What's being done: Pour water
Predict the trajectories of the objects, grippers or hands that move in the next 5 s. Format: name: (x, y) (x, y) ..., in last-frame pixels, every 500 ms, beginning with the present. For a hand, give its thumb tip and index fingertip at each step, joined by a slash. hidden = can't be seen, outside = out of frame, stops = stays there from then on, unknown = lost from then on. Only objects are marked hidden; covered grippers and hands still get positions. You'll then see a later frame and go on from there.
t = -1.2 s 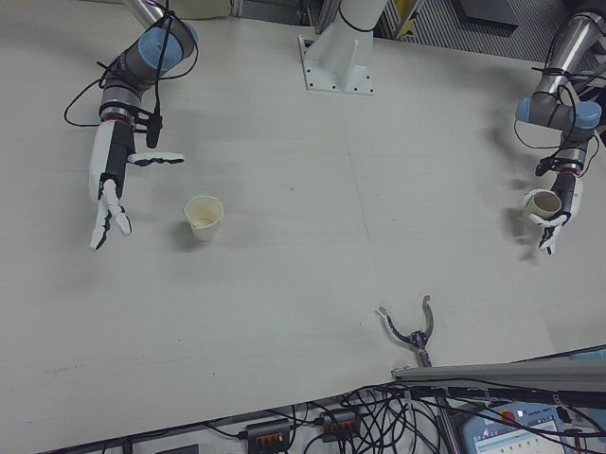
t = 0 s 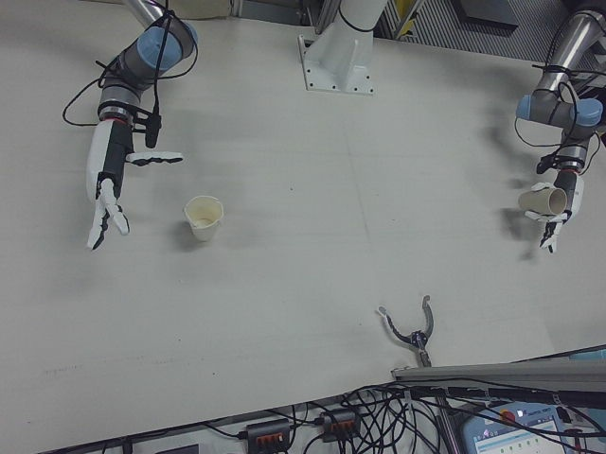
cream paper cup: (204, 218) (204, 218) (204, 218) (204, 218) (204, 218) (204, 218) (204, 218) (202, 213) (200, 208) (198, 203) (195, 199)
beige paper cup: (543, 201) (546, 200) (549, 199) (552, 198) (554, 197) (555, 197) (557, 197) (556, 196) (556, 196) (550, 195) (517, 193)
left robot hand: (182, 158)/(126, 234) (185, 170)/(132, 242) (190, 182)/(140, 249) (203, 188)/(159, 251) (216, 193)/(178, 253) (225, 196)/(193, 250) (228, 197)/(206, 244) (227, 197)/(205, 235) (225, 198)/(201, 225) (223, 198)/(197, 216) (223, 194)/(195, 211)
right robot hand: (531, 190)/(526, 214) (533, 190)/(529, 213) (534, 190)/(531, 212) (536, 189)/(534, 211) (539, 189)/(536, 210) (540, 188)/(537, 210) (541, 188)/(539, 210) (540, 188)/(538, 209) (540, 188)/(538, 209) (533, 186)/(531, 208) (501, 182)/(496, 205)

